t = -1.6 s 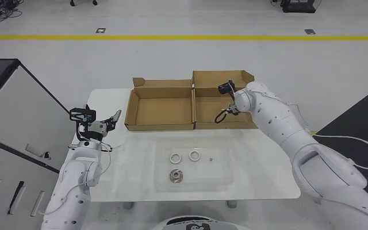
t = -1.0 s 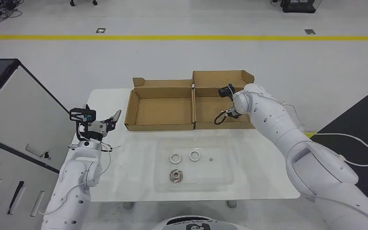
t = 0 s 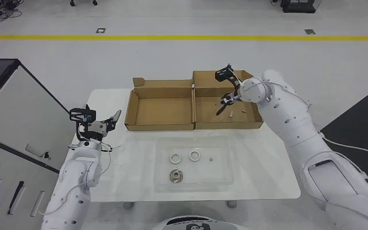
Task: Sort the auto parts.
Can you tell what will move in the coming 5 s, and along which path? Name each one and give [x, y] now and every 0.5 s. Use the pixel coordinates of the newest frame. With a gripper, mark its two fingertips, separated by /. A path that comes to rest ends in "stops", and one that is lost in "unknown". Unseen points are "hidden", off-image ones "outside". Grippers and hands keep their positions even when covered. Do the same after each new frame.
robot's right gripper: [215, 106]/[240, 94] [214, 136]/[234, 112] [212, 158]/[229, 129] [211, 163]/[226, 132] [211, 173]/[217, 138] [210, 176]/[215, 142] [210, 171]/[213, 150] [211, 168]/[213, 153] [210, 166]/[213, 152] [210, 164]/[213, 152] [212, 157]/[212, 157]

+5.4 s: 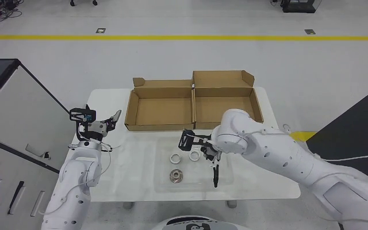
short silver bolt: hidden hidden hidden [213, 134] [233, 121] [272, 108] [315, 95] [359, 82] [295, 94] [300, 88] [299, 85]
robot's right gripper: [207, 153]/[207, 153] [215, 149]/[215, 149] [219, 150]/[219, 150] [214, 130]/[214, 130] [230, 119]/[230, 119] [250, 123]/[249, 123] [270, 122]/[269, 122] [341, 87]/[339, 87] [258, 101]/[257, 101] [301, 85]/[300, 85] [279, 89]/[278, 90]

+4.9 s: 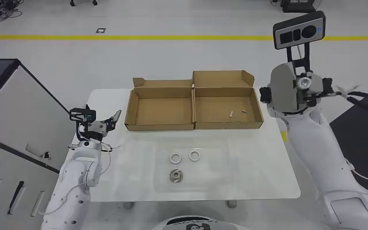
short silver bolt: [304, 83] [277, 91] [292, 87] [281, 80] [251, 74] hidden hidden hidden hidden hidden [227, 116]
robot's right gripper: [291, 86]/[290, 86] [267, 93]/[266, 93] [288, 87]/[287, 88] [278, 85]/[276, 85] [239, 81]/[239, 81] [240, 84]/[240, 84] [232, 93]/[232, 93] [230, 105]/[230, 105] [230, 112]/[230, 112] [229, 115]/[230, 115] [224, 117]/[234, 111]

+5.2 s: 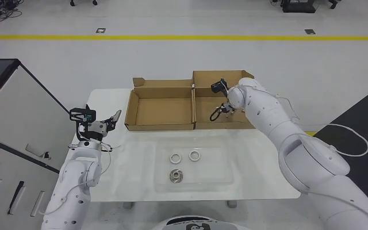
robot's left gripper: [84, 107]/[121, 112] [84, 107]/[121, 112] [84, 107]/[121, 112] [84, 107]/[121, 112] [84, 107]/[122, 112] [135, 106]/[165, 127] [167, 117]/[188, 148] [183, 129]/[199, 162] [182, 128]/[198, 161] [192, 137]/[200, 172] [195, 147]/[198, 165]
robot's right gripper: [219, 113]/[234, 106] [208, 95]/[233, 87] [227, 104]/[240, 101] [283, 114]/[264, 117] stops

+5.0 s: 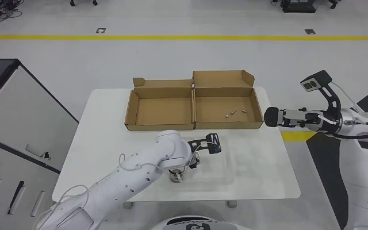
silver metal ring: [195, 155] [195, 155] [195, 155] [195, 157] [196, 163] [196, 165] [196, 165] [198, 163] [200, 161] [204, 157] [212, 142]
robot's left gripper: [195, 147]/[198, 165] [193, 145]/[197, 162] [191, 144]/[195, 159] [192, 145]/[195, 159] [195, 152]/[197, 168] [193, 152]/[195, 166] [194, 154]/[196, 168] [194, 160]/[194, 161] [200, 156]/[200, 157] [201, 153]/[201, 154] [214, 135]/[214, 135]

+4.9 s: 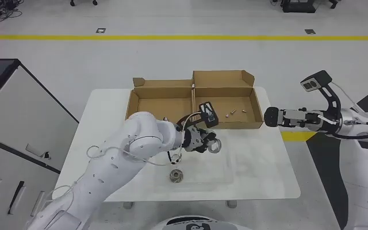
silver metal ring: [214, 145] [205, 128] [169, 141] [141, 139] [124, 116] [107, 94] [103, 83] [110, 81] [120, 81] [115, 75] [108, 72]
robot's left gripper: [213, 140]/[214, 141] [208, 120]/[208, 121] [180, 138]/[180, 139] [172, 128]/[171, 129] [148, 93]/[147, 94] [100, 70]/[98, 71] [150, 75]/[149, 76] [115, 65]/[114, 66] [141, 70]/[140, 71] [126, 62]/[125, 62] [127, 61]/[126, 62]

